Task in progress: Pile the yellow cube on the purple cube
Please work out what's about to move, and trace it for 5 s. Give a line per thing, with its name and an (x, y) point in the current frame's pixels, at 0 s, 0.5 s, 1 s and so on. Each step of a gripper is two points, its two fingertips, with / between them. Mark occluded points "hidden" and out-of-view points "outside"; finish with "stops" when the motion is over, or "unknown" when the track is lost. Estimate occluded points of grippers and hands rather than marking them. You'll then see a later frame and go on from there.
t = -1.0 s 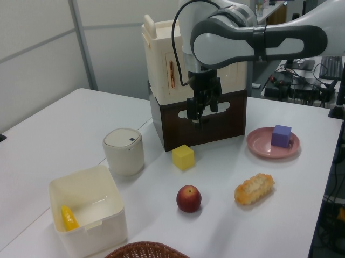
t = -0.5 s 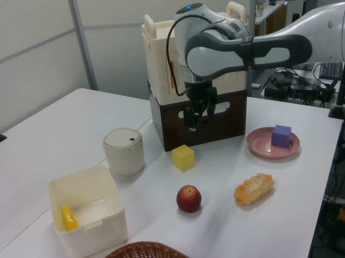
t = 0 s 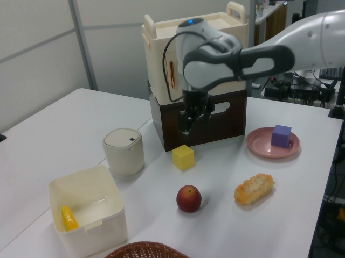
yellow cube: (183, 157) (183, 157) (183, 157) (182, 157) (182, 156) (186, 147) (224, 129) (258, 120) (275, 119) (279, 120) (278, 119)
gripper: (206, 126)/(189, 138) (197, 147)/(178, 156) (192, 155)/(173, 163) (195, 149)/(178, 159) (189, 149)/(173, 159) (187, 143)/(178, 150) (224, 121)/(218, 130) (258, 113)/(257, 122) (281, 113)/(281, 120) (277, 115)/(277, 123) (277, 114)/(277, 122)

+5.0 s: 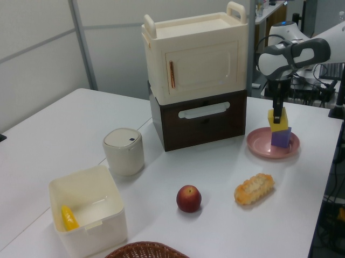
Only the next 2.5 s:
gripper: (277, 114)/(277, 122) (281, 109)/(281, 120) (280, 109)/(280, 121) (267, 99)/(265, 112) (224, 106)/(214, 120) (202, 120)/(186, 135)

